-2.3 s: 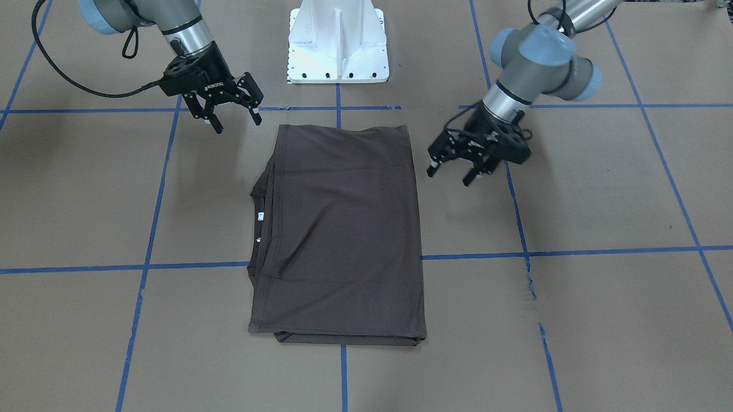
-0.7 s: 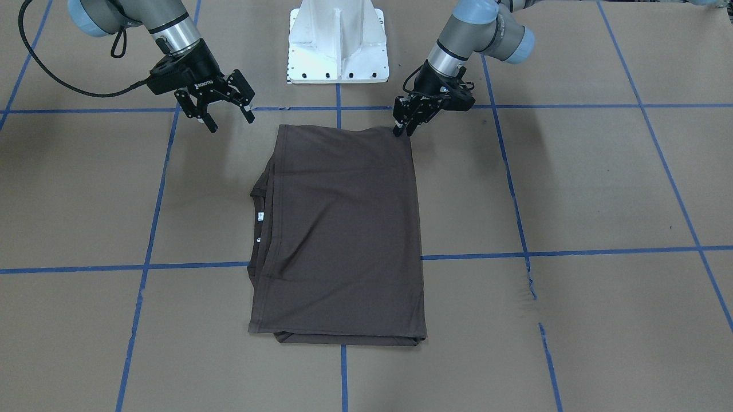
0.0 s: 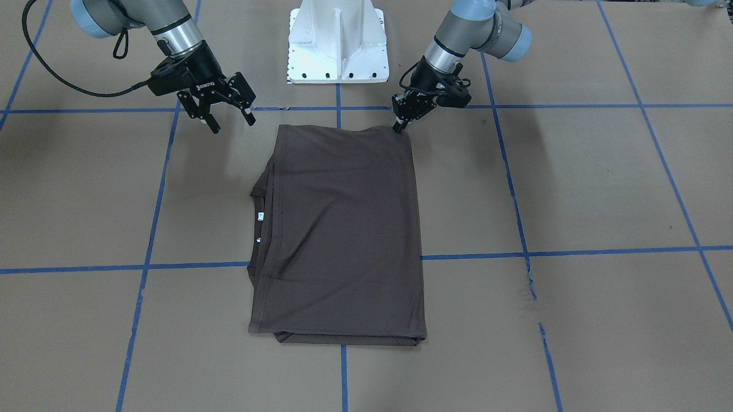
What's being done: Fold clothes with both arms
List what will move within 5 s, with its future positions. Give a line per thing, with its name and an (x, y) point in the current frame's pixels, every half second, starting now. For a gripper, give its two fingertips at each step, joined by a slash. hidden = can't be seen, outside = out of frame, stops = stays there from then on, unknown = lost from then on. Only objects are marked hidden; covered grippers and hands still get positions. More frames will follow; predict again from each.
dark brown T-shirt: (339, 236) (339, 235) (339, 235) (339, 234) (339, 234) (339, 234) (339, 233) (340, 230) (342, 224) (344, 218) (342, 203)
robot's left gripper: (397, 132)/(396, 132) (394, 130)/(394, 130) (392, 129)/(392, 129) (389, 125)/(389, 125) (390, 124)/(390, 124) (391, 124)/(391, 124) (391, 124)/(391, 124) (391, 124)/(391, 124) (390, 123)/(390, 123) (388, 97)/(387, 97) (393, 50)/(392, 50)
robot's right gripper: (253, 125)/(220, 133) (285, 132)/(258, 129) (298, 138)/(270, 131) (299, 143)/(275, 136) (299, 142)/(274, 135) (301, 145)/(278, 137) (303, 144)/(281, 137) (298, 142)/(289, 139) (297, 142)/(295, 142) (296, 127)/(294, 126) (285, 74)/(283, 74)

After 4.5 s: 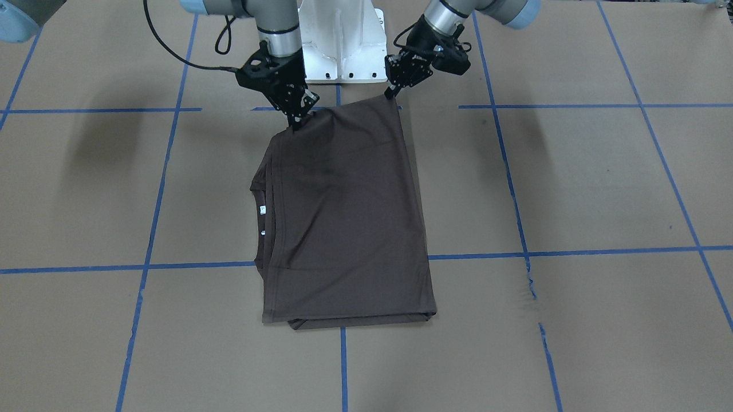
dark brown T-shirt: (344, 219) (342, 204) (340, 190) (339, 184) (340, 197) (340, 209) stops
robot's left gripper: (388, 100)/(387, 100) (392, 52)/(392, 51) (392, 68)/(392, 68) (400, 131)/(399, 131) (408, 190)/(407, 191) (412, 227)/(411, 227) (429, 229)/(408, 229) (453, 224)/(413, 221) (453, 224)/(414, 220) (454, 223)/(414, 220) (442, 223)/(402, 221)
robot's right gripper: (296, 129)/(295, 129) (285, 75)/(283, 75) (282, 88)/(280, 88) (287, 132)/(285, 131) (297, 182)/(295, 181) (300, 206)/(299, 205) (308, 210)/(290, 204) (334, 195)/(295, 186) (328, 214)/(289, 206) (299, 256)/(258, 246) (273, 292)/(227, 281)

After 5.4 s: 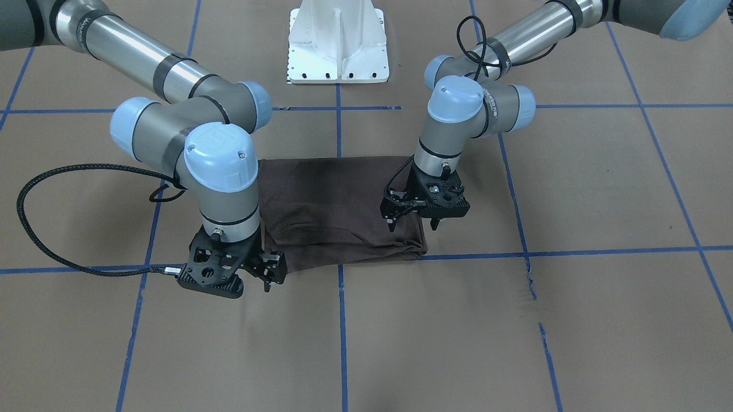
robot's left gripper: (431, 228)/(392, 229) (448, 243)/(409, 246) (514, 270)/(472, 270) (549, 266)/(502, 260) (676, 208)/(620, 197) outside/(686, 158) outside/(699, 135) outside/(712, 125) outside/(713, 124) outside/(716, 130) outside/(725, 126)
robot's right gripper: (267, 287)/(220, 276) (259, 283)/(212, 273) (253, 284)/(207, 275) (227, 263)/(179, 260) (69, 209)/(11, 214) outside outside outside outside stops

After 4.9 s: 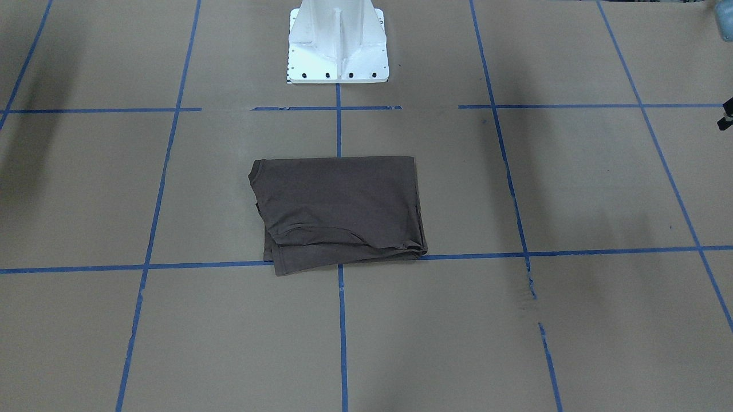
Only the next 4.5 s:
robot's left gripper: outside/(721, 128) outside stops

